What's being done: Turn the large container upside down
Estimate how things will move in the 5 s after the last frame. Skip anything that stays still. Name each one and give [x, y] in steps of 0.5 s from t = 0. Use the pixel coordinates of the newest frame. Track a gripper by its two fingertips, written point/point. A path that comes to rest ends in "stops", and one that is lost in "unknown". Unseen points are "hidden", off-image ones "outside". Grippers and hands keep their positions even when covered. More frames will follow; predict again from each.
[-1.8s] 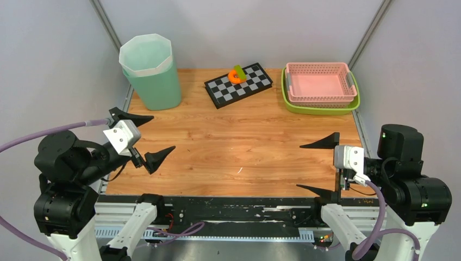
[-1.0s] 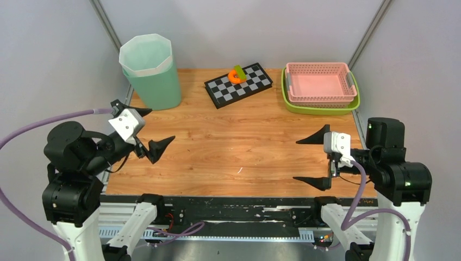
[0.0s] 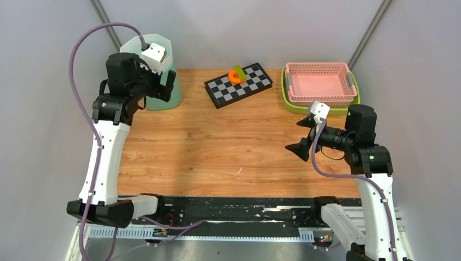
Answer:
white octagonal container: [151, 70] [151, 70] [151, 70] [151, 70] [151, 70] [151, 70] [151, 70] [149, 70] [146, 70] [145, 67] [143, 60]
robot's left gripper: [149, 75]/[173, 85] [153, 65]/[176, 76] [155, 62]/[179, 71] [158, 58]/[180, 66] [154, 61]/[174, 67] [152, 59]/[167, 62] [152, 60]/[165, 63] [157, 65]/[165, 67] [163, 66]/[163, 66] [164, 64]/[164, 64] [164, 61]/[164, 61]

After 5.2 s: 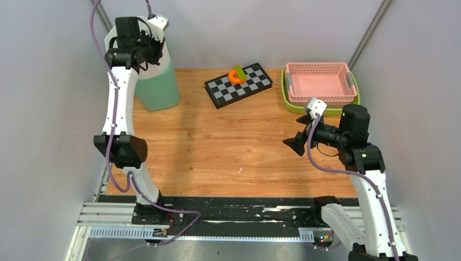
white octagonal container: [141, 55] [134, 39] [128, 23] [138, 18] [177, 34] [205, 61] [221, 90] [231, 109] [237, 120] stops
robot's left gripper: [162, 54]/[162, 54] [156, 41]/[156, 41] [149, 25]/[149, 26] [150, 17]/[150, 17] [184, 44]/[184, 44] [211, 80]/[211, 80] [226, 110]/[226, 110] [232, 127]/[232, 127] [238, 138]/[238, 139] [240, 125]/[241, 143] [214, 88]/[225, 115]

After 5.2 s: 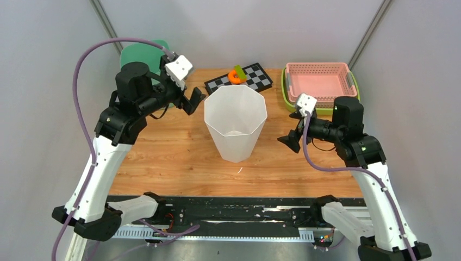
white octagonal container: [236, 122] [235, 122] [235, 122] [235, 122] [234, 123] [235, 122] [238, 119] [242, 120] [242, 128] stops
robot's left gripper: [187, 74]/[206, 94] [170, 92]/[190, 105] [174, 106]/[191, 121] [177, 111]/[193, 127] [178, 113]/[194, 130] stops
robot's right gripper: [278, 138]/[289, 116] [250, 144]/[252, 118] [235, 144]/[235, 120] [234, 152]/[233, 134] [234, 146]/[233, 142] [233, 144]/[233, 144] [232, 139]/[232, 139] [237, 121]/[237, 121] [237, 118]/[237, 118] [245, 112]/[245, 112] [253, 113]/[253, 113]

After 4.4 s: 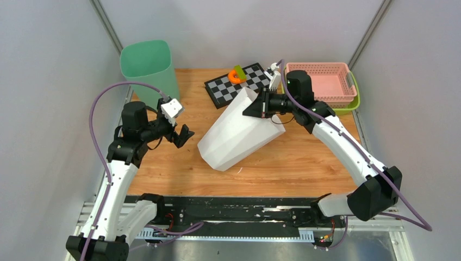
robot's left gripper: [180, 114]/[194, 132] [180, 115]/[195, 132] [180, 115]/[195, 132] [181, 115]/[195, 132] [180, 113]/[196, 126] [177, 111]/[194, 123] [170, 116]/[189, 127] [169, 125]/[187, 135] [174, 127]/[191, 137] [176, 128]/[193, 136] [180, 128]/[196, 136]
robot's right gripper: [243, 112]/[243, 112] [252, 113]/[252, 113] [253, 118]/[255, 118] [253, 122]/[260, 122] [255, 119]/[263, 119] [253, 116]/[261, 115] [255, 119]/[263, 117] [258, 115]/[267, 112] [256, 122]/[266, 115] [254, 126]/[264, 119] [254, 129]/[264, 121]

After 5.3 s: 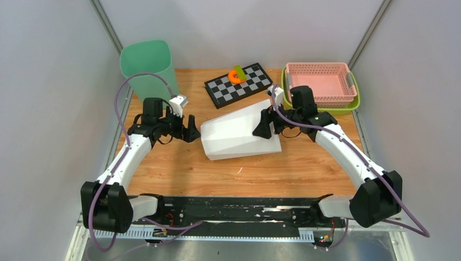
white octagonal container: [243, 132] [237, 135] [236, 135] [236, 136] [236, 136] [237, 133] [233, 127] [226, 126] [217, 119] [214, 120] [211, 130]
robot's left gripper: [186, 128]/[201, 134] [190, 124]/[203, 129] [194, 126]/[206, 129] [186, 126]/[200, 129] [195, 135]/[205, 136] [198, 132]/[207, 132] [196, 121]/[206, 121] [190, 114]/[202, 115] [188, 102]/[200, 106] [187, 99]/[199, 104] [196, 105]/[206, 109]
robot's right gripper: [253, 133]/[262, 125] [253, 133]/[262, 125] [255, 133]/[264, 125] [259, 132]/[269, 123] [260, 135]/[270, 125] [256, 140]/[265, 130] [252, 138]/[261, 130] [248, 141]/[256, 135] [242, 146]/[249, 143] [239, 147]/[246, 144] [230, 152]/[235, 147]

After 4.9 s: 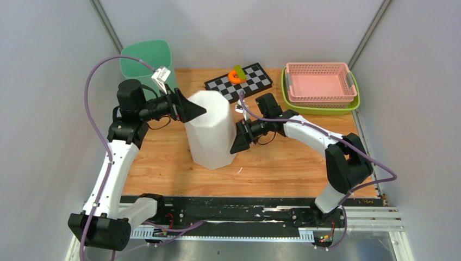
green bin: [151, 75] [151, 75] [151, 75] [151, 75] [151, 75] [150, 75] [149, 76] [146, 76] [142, 58] [147, 37] [166, 30]
robot's left gripper: [196, 105]/[206, 109] [197, 108]/[207, 112] [181, 88]/[198, 95] [164, 69]/[186, 72] [162, 59]/[184, 62] [162, 65]/[180, 68] [169, 66]/[172, 66] [170, 67]/[170, 67] [165, 52]/[166, 52] [167, 37]/[168, 37] [171, 32]/[172, 33]
robot's right gripper: [230, 152]/[235, 147] [231, 150]/[236, 143] [239, 146]/[245, 133] [243, 148]/[250, 134] [244, 148]/[250, 134] [244, 149]/[250, 134] [244, 150]/[251, 135] [244, 150]/[251, 135] [244, 150]/[250, 135] [241, 141]/[250, 129] [226, 133]/[233, 125]

